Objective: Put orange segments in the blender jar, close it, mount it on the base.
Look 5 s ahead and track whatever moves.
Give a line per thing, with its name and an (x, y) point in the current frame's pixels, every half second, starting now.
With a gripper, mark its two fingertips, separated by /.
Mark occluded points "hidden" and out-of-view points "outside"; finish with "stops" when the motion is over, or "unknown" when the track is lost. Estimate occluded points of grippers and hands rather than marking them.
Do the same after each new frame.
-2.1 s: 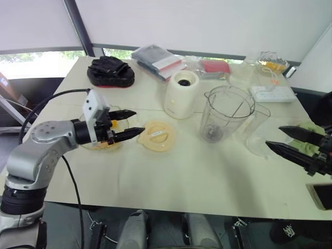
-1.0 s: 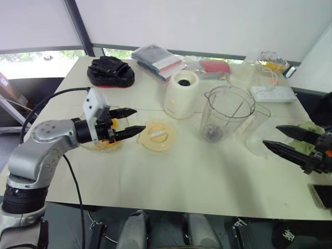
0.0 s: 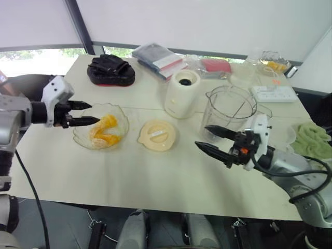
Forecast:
orange segment: (109, 121) (109, 121) (109, 121) (109, 121) (109, 121) (110, 121) (112, 120) (112, 119) (109, 118) (112, 106) (117, 54)
left gripper: (92, 106)/(100, 120) (94, 113)/(104, 123) (99, 117)/(110, 125) (103, 117)/(114, 124) (107, 117)/(119, 123) (109, 117)/(119, 121) (111, 117)/(118, 119) (113, 117)/(117, 118) (111, 116)/(114, 117) (114, 103)/(117, 105) (120, 52)/(122, 54)

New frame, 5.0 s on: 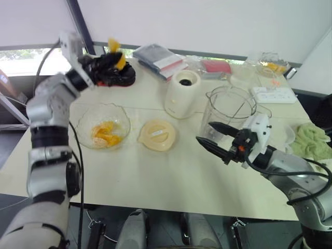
orange segment: (117, 54) (177, 57) (243, 85) (235, 100) (218, 133) (220, 135) (220, 135) (219, 134) (218, 134) stops
left gripper: (120, 52)/(122, 54) (180, 57)/(183, 59) (246, 85)/(249, 87) (236, 98)/(239, 104) (237, 85)/(245, 104) (231, 70)/(238, 88) (193, 113)/(191, 131) (192, 124)/(191, 143) (192, 128)/(191, 148) stops
right gripper: (208, 123)/(196, 137) (226, 130)/(210, 141) (247, 140)/(226, 147) (261, 147)/(236, 155) (267, 149)/(240, 156) (287, 156)/(258, 160) (318, 167)/(287, 163) (310, 159)/(287, 154) (301, 153)/(283, 150) (295, 148)/(279, 147) (293, 143)/(281, 143)

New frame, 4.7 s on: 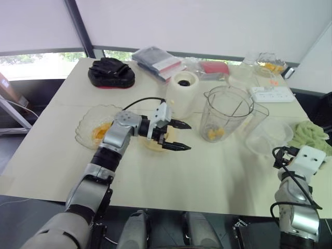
translucent plastic measuring cup: (270, 137) (270, 138) (271, 141) (279, 145) (285, 148) (286, 149) (286, 148) (286, 149) (285, 148) (283, 148) (281, 147)
left gripper: (192, 128)/(192, 148) (191, 127)/(191, 148) (190, 127)/(190, 148) (191, 126)/(191, 147) (193, 126)/(193, 146) (192, 126)/(192, 147) (188, 127)/(188, 148) stops
right gripper: (294, 145)/(279, 145) (292, 141)/(282, 141) (293, 141)/(285, 141) (308, 141)/(300, 142) outside (329, 151)/(319, 153) (326, 159)/(315, 161) (314, 162)/(302, 164) (301, 161)/(288, 163) (292, 161)/(280, 162) (293, 166)/(278, 165)

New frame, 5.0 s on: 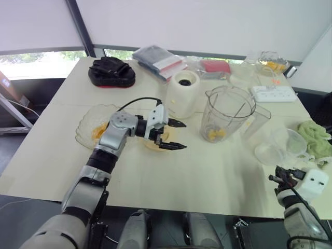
translucent plastic measuring cup: (281, 147) (281, 147) (281, 147) (281, 147) (281, 147) (283, 148) (284, 148) (303, 128) (321, 93) (312, 73) (294, 74)
left gripper: (187, 126)/(187, 147) (189, 127)/(189, 148) (188, 127)/(188, 148) (186, 126)/(186, 147) (187, 124)/(187, 145) (186, 124)/(187, 145) (186, 124)/(187, 144) (190, 125)/(191, 146) (194, 126)/(195, 147) (193, 121)/(197, 142) (189, 116)/(196, 136)
right gripper: (292, 166)/(277, 166) (310, 161)/(290, 157) (316, 161)/(299, 158) (314, 157)/(301, 155) (307, 154)/(300, 154) (306, 154)/(302, 154) (307, 153)/(303, 153) (322, 135)/(320, 136) outside outside outside

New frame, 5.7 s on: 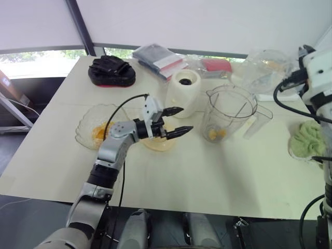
translucent plastic measuring cup: (270, 74) (263, 78) (257, 83) (286, 91) (304, 117) (304, 149) (302, 152) (300, 154) (300, 156) stops
left gripper: (184, 109)/(193, 127) (184, 109)/(194, 127) (185, 109)/(195, 127) (186, 110)/(195, 128) (187, 110)/(195, 129) (186, 111)/(194, 130) (185, 112)/(193, 131) (184, 112)/(192, 130) (186, 112)/(194, 131) (188, 113)/(195, 132) (179, 115)/(185, 133)
right gripper: (305, 45)/(300, 47) (297, 52)/(292, 54) (288, 58)/(284, 61) (315, 83)/(311, 85) (328, 121)/(324, 122) (319, 155)/(314, 157) (316, 160)/(311, 161) (319, 164)/(311, 166) (326, 170)/(313, 168) (330, 184)/(310, 176) (287, 157)/(268, 161)

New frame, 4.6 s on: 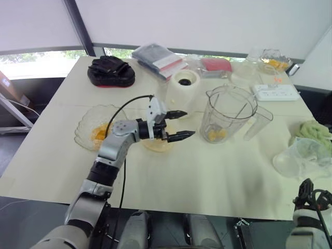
left gripper: (188, 114)/(196, 132) (177, 115)/(183, 133) (149, 113)/(153, 130) (149, 116)/(152, 132) (154, 121)/(157, 135) (159, 127)/(160, 134) (159, 127)/(160, 133) (159, 128)/(160, 132) (158, 122)/(160, 133) (158, 128)/(159, 140) (157, 129)/(158, 134)
right gripper: (330, 187)/(309, 178) (276, 150)/(258, 156) (228, 144)/(218, 160) (221, 141)/(212, 157) (221, 140)/(211, 154) (223, 138)/(211, 151) (223, 138)/(211, 151) (224, 137)/(212, 151) (224, 137)/(212, 150) (225, 137)/(213, 150) (229, 137)/(216, 149)

